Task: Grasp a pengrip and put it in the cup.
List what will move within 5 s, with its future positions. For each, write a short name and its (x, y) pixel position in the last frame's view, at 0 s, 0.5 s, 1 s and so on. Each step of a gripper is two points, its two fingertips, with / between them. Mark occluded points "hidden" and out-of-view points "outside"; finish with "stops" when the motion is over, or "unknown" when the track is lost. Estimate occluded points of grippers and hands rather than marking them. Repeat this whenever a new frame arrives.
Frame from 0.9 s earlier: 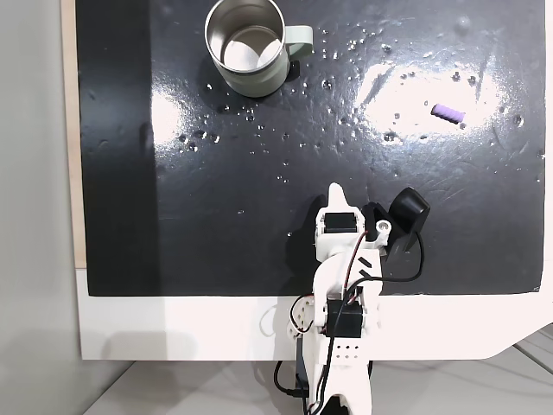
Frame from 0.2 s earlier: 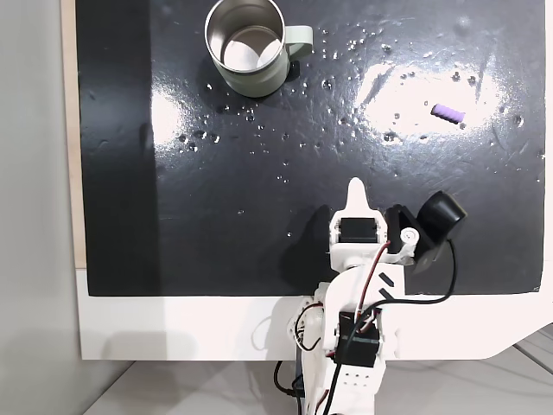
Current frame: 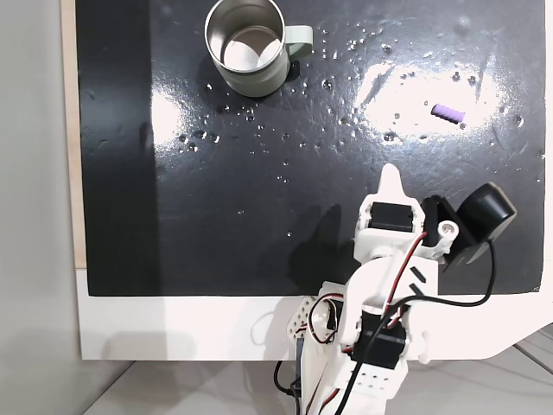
purple pen grip: (448, 113) hidden (448, 113) (448, 113) (449, 112) (451, 108) (454, 104) (410, 44) hidden hidden hidden
gripper: (396, 164)/(396, 164) (436, 119)/(442, 103) (441, 133)/(453, 105) (443, 147)/(453, 122) (444, 139)/(452, 115) (449, 132)/(449, 131) (461, 114)/(462, 113) (424, 41)/(424, 39) outside (249, 2)/(249, 1) (239, 23)/(239, 22)

